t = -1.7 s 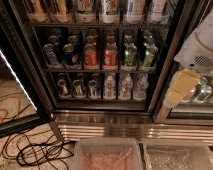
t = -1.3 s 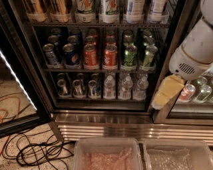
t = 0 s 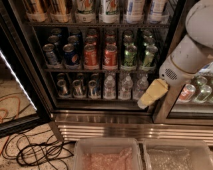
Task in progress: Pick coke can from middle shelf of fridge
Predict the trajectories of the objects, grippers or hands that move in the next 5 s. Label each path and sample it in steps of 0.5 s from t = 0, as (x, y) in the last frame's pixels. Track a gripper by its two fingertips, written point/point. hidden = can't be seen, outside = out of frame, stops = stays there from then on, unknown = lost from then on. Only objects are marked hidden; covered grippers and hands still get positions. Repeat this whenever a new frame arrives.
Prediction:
robot gripper with yellow fingers: (141, 105)/(169, 80) (128, 100)/(160, 86) (117, 98)/(149, 88) (112, 94)/(146, 88) (106, 90)/(142, 87) (96, 87)/(133, 86) (92, 88)/(130, 86) (93, 86)/(131, 86) (95, 81)/(133, 82) (94, 76)/(132, 78) (94, 74)/(131, 75)

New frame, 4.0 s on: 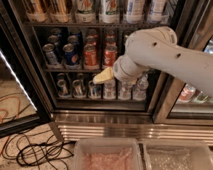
robot gripper with yellow fingers: (95, 81)/(133, 82) (94, 76)/(132, 78) (94, 74)/(131, 75) (96, 71)/(129, 72) (100, 69)/(126, 70) (101, 67)/(125, 67) (101, 64)/(124, 65) (101, 62)/(123, 63) (101, 60)/(122, 61) (101, 59)/(121, 59) (101, 57)/(120, 58)

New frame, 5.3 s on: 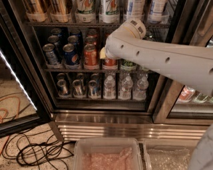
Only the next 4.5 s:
red Coca-Cola can: (111, 56) (111, 56) (111, 56) (111, 56) (111, 56) (110, 63) (109, 69) (107, 74) (106, 87) (108, 104)
robot gripper with yellow fingers: (101, 56)/(120, 57) (103, 56)/(118, 57) (103, 56)/(118, 57) (104, 56)/(118, 57) (104, 55)/(119, 56) (103, 61)/(118, 62) (102, 66)/(117, 68) (101, 71)/(116, 72) (100, 84)/(115, 85) (101, 99)/(117, 100)

